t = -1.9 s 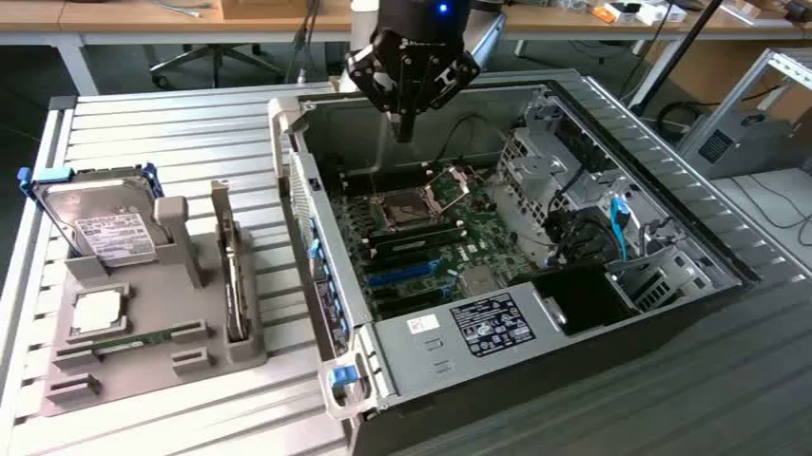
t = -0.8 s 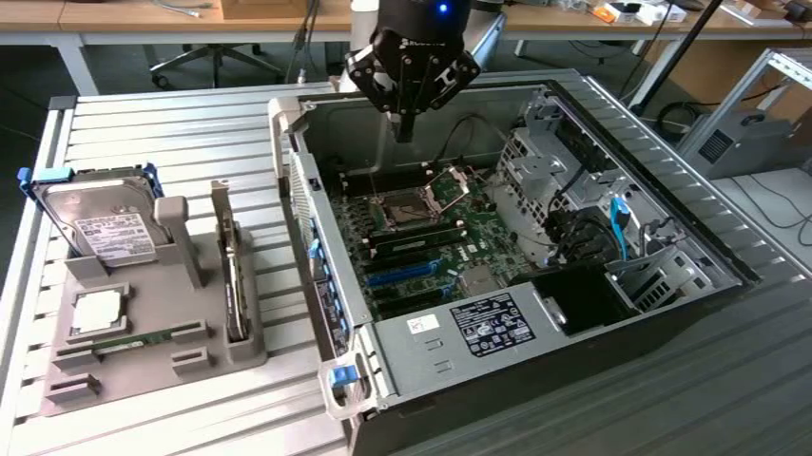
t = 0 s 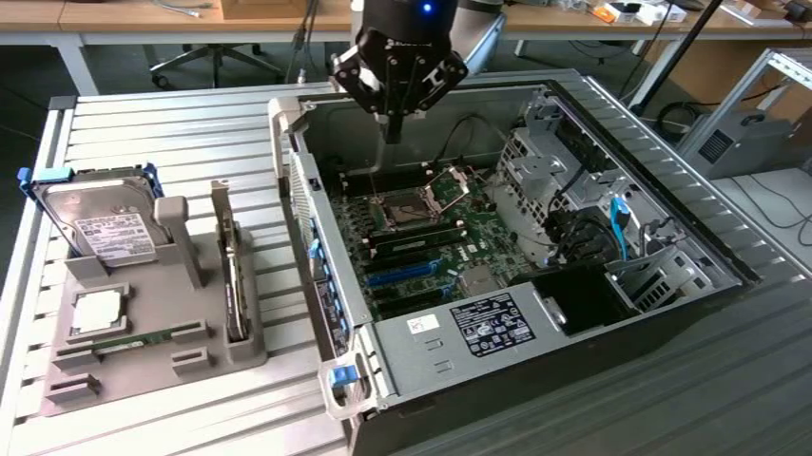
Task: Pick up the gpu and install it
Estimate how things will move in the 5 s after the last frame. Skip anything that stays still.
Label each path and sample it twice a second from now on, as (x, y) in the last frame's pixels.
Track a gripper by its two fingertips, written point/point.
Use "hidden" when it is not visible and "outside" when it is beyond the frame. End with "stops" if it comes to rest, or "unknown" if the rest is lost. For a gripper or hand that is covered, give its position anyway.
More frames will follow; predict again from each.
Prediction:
gripper: (393, 133)/(393, 133) (380, 135)/(379, 135) (370, 136)/(370, 136) (360, 137)/(359, 137) (351, 138)/(350, 138) (337, 140)/(336, 140) (324, 141)/(323, 141) (314, 143)/(313, 143) (302, 144)/(301, 144) (287, 146)/(287, 146) (271, 148)/(270, 148)

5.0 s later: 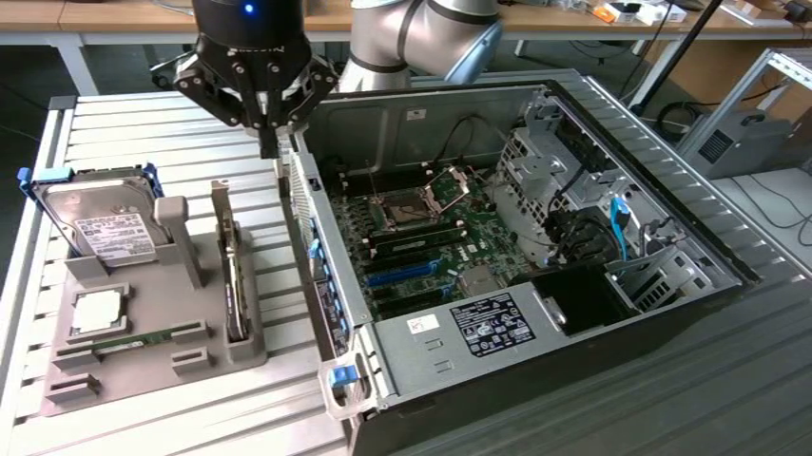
gripper: (271, 148)/(270, 148) (260, 149)/(260, 149) (245, 151)/(244, 151) (230, 152)/(229, 152) (217, 154)/(216, 154) (208, 155)/(207, 155) (202, 156)/(201, 156) (202, 156)/(201, 156) (202, 163)/(202, 163) (203, 174)/(202, 174) (203, 184)/(202, 185)

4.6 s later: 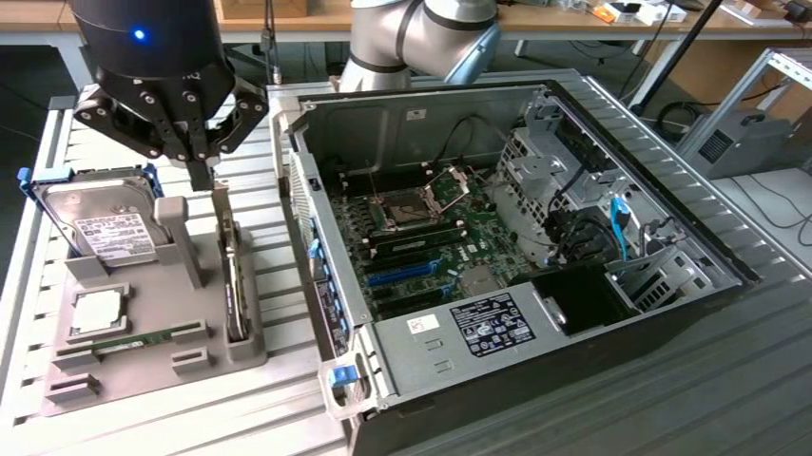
gripper: (203, 177)/(202, 177) (203, 185)/(202, 185) (201, 187)/(200, 187) (199, 187)/(199, 187) (199, 187)/(199, 187) (199, 187)/(199, 187) (212, 186)/(186, 188) (215, 186)/(182, 189) (216, 186)/(183, 189) (217, 193)/(185, 196) (219, 199)/(187, 203)

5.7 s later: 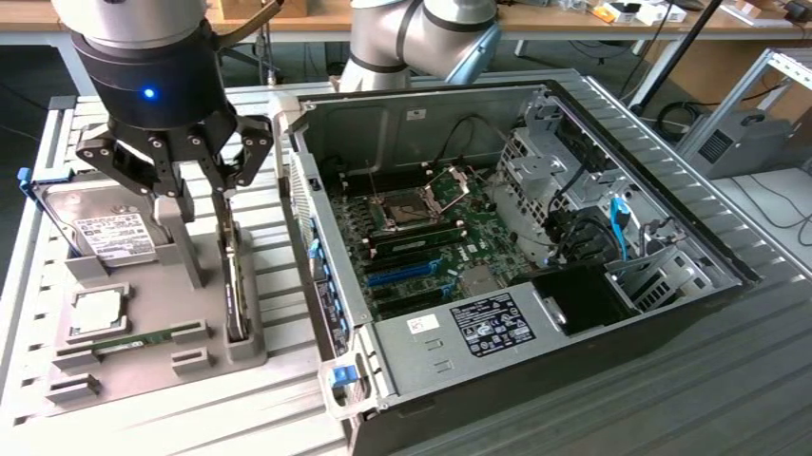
gripper: (221, 208)/(190, 212) (222, 210)/(191, 213) (223, 213)/(192, 216) (223, 213)/(192, 216) (223, 213)/(192, 216) (223, 215)/(193, 218) (224, 216)/(193, 220) (224, 216)/(193, 220) (224, 216)/(193, 220) (225, 220)/(195, 223) (227, 227)/(197, 231)

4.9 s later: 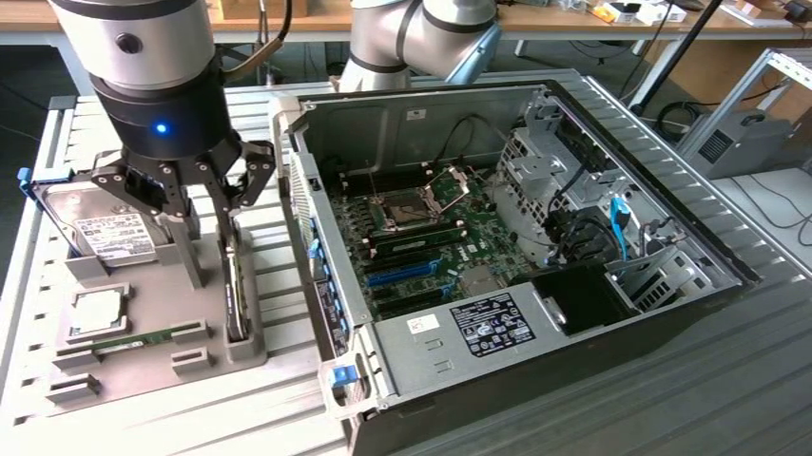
gripper: (226, 226)/(197, 229) (228, 233)/(199, 236) (229, 238)/(201, 242) (230, 242)/(202, 245) (231, 245)/(204, 249) (231, 246)/(204, 249) (232, 246)/(204, 250) (232, 249)/(205, 252) stops

